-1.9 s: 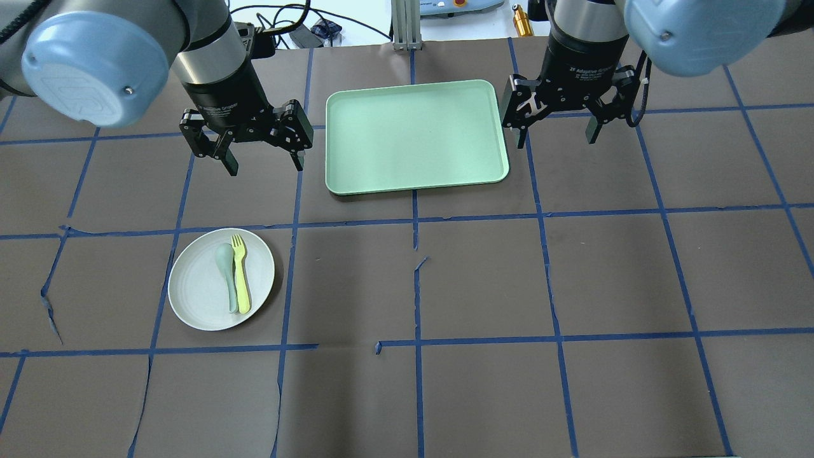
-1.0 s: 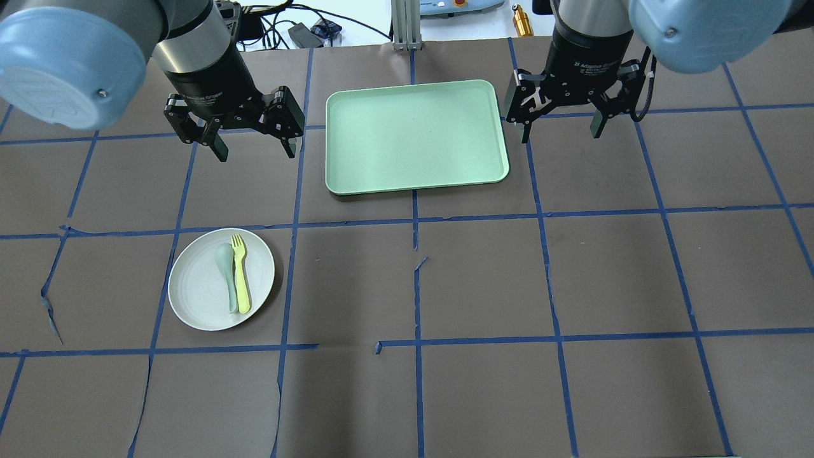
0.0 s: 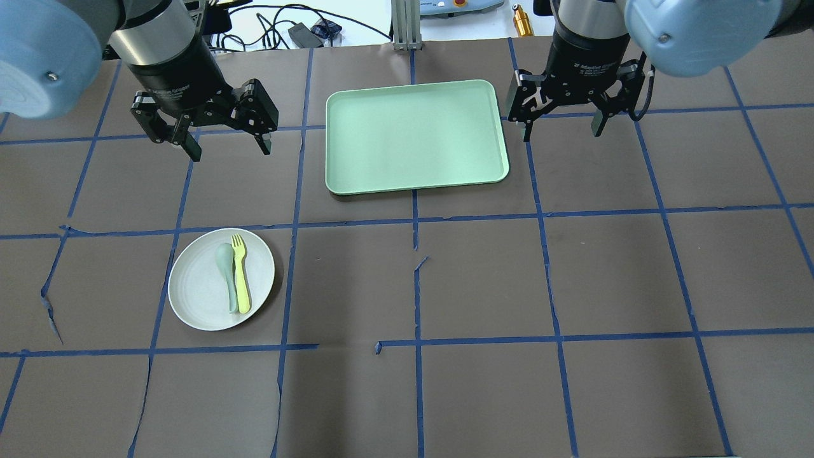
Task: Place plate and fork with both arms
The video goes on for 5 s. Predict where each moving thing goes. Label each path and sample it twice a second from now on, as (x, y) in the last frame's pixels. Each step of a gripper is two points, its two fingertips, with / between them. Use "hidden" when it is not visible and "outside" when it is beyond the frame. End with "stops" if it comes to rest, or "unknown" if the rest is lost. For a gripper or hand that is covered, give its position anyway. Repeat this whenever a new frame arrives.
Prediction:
white round plate: (221, 279) (221, 279) (221, 279) (221, 279) (221, 279) (221, 278) (220, 277) (218, 264) (242, 213) (318, 151) (383, 128)
yellow fork: (240, 274) (240, 274) (240, 274) (240, 274) (240, 274) (240, 273) (240, 272) (238, 261) (262, 212) (336, 151) (398, 129)
pale green spoon: (228, 276) (228, 276) (228, 276) (228, 276) (228, 276) (227, 275) (227, 273) (224, 262) (248, 214) (323, 156) (386, 133)
robot's left gripper: (203, 157)/(267, 151) (205, 163)/(267, 156) (191, 174)/(252, 165) (139, 212)/(193, 197) (139, 271)/(181, 256) (164, 300)/(195, 288) (174, 302)/(189, 297) (170, 280)/(175, 279) (181, 225)/(183, 224) (266, 163)/(268, 162) (341, 137)/(343, 137)

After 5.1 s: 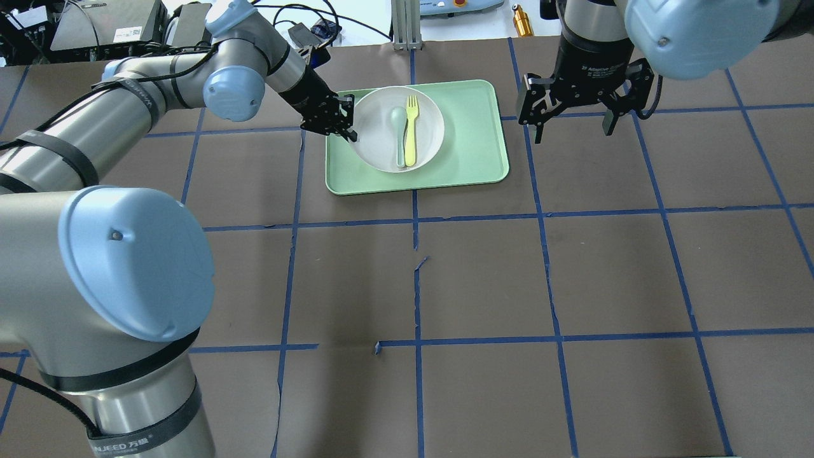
white round plate: (396, 129) (410, 137) stops
yellow fork: (411, 130) (423, 139) stops
pale green spoon: (399, 134) (411, 142) (417, 144) stops
robot's left gripper: (352, 140)/(354, 139) (369, 147)/(371, 146) (363, 136)/(378, 131) (280, 119)/(320, 113) (205, 131)/(248, 129) (201, 145)/(243, 144) stops
robot's right gripper: (539, 138)/(604, 131) (539, 138)/(603, 132) (528, 126)/(590, 121) (479, 107)/(530, 109) (444, 113)/(479, 115) (433, 121)/(458, 124) (427, 130)/(451, 132) stops

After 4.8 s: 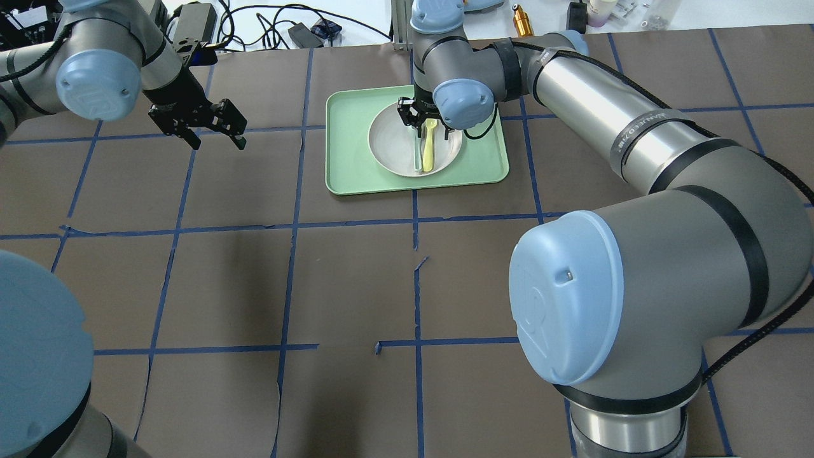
yellow fork: (429, 139) (429, 139) (429, 139) (432, 132) (436, 123) (479, 124) (488, 129) (483, 135) stops
robot's left gripper: (200, 147)/(242, 147) (200, 147)/(242, 147) (202, 150)/(244, 150) (204, 152)/(246, 152) (203, 152)/(245, 152) (205, 151)/(246, 151) (208, 151)/(250, 151) (208, 148)/(250, 148) (207, 140)/(253, 140) (217, 158)/(271, 157) (207, 166)/(265, 160)
robot's right gripper: (423, 132)/(448, 134) (425, 135)/(449, 138) (426, 140)/(448, 142) (433, 140)/(440, 141) (434, 124)/(441, 125) (483, 117)/(490, 116) (482, 132)/(489, 132) (478, 131)/(494, 130) (484, 122)/(529, 118) (516, 145)/(573, 140) (528, 154)/(592, 150)

